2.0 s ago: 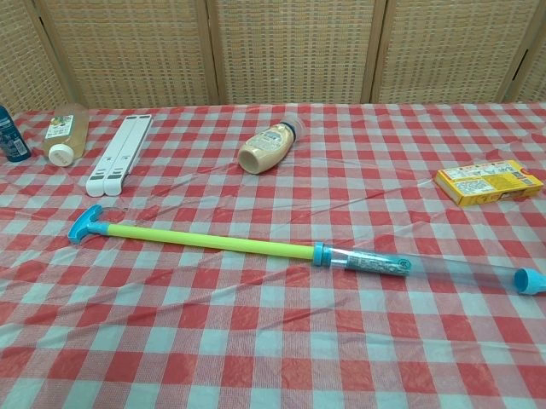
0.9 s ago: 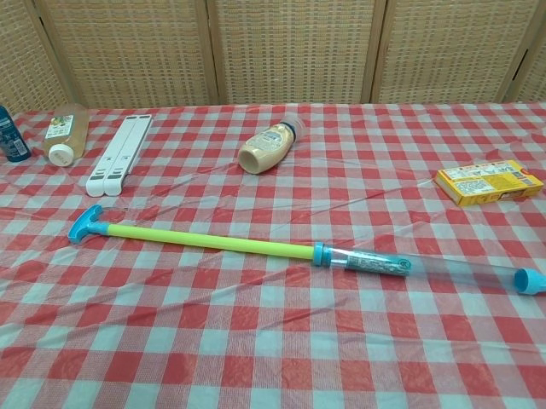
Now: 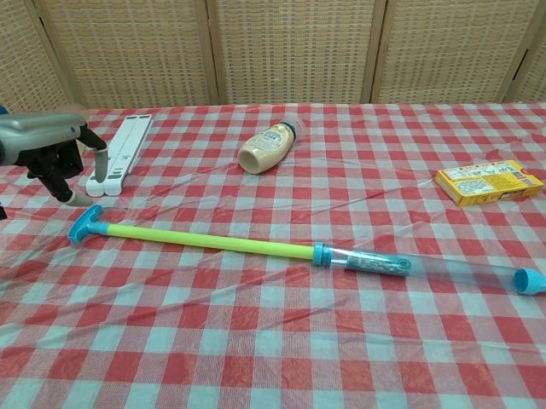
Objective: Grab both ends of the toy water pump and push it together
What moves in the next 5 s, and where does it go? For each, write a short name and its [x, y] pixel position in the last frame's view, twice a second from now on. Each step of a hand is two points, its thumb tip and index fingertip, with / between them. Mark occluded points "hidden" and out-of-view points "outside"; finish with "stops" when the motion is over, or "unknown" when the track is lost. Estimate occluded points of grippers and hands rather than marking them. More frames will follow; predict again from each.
green and blue toy water pump: [312, 253] [312, 253] [312, 253] [312, 253] [312, 253] [314, 253] [313, 221] [313, 154] [314, 133] [306, 142] [303, 147]
left robot hand: [91, 203]/[100, 181] [103, 228]/[113, 210] [108, 233]/[117, 215] [111, 234]/[120, 222] [113, 238]/[122, 227] [114, 239]/[122, 228] [108, 217]/[114, 204] [96, 176]/[99, 160] [89, 158]/[92, 142] [81, 162]/[85, 146] [80, 166]/[85, 151]

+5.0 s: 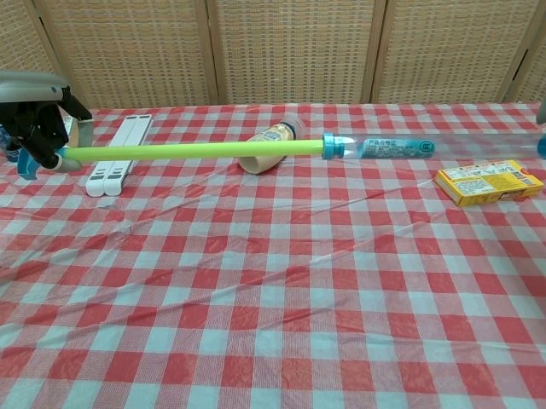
green and blue toy water pump: [303, 147] [304, 147] [302, 147] [302, 147] [304, 152] [314, 158] [313, 163] [315, 167] [318, 171] [320, 171] [300, 191]
left robot hand: [80, 166]/[84, 151] [79, 166]/[83, 150] [77, 165]/[80, 149] [74, 167]/[79, 151] [100, 172]/[104, 156] [144, 172]/[148, 155] [165, 171]/[169, 154] [184, 173]/[188, 156] [194, 178]/[198, 160] [198, 180]/[202, 162] [178, 180]/[198, 136]
right robot hand: [544, 164]/[539, 123] [544, 165]/[540, 127] [543, 166]/[543, 133] [541, 162]/[544, 132] [522, 161]/[524, 132] [489, 173]/[489, 144] [468, 181]/[468, 153] [458, 186]/[456, 158] [454, 187]/[453, 158] [454, 187]/[451, 158] [484, 201]/[451, 131]

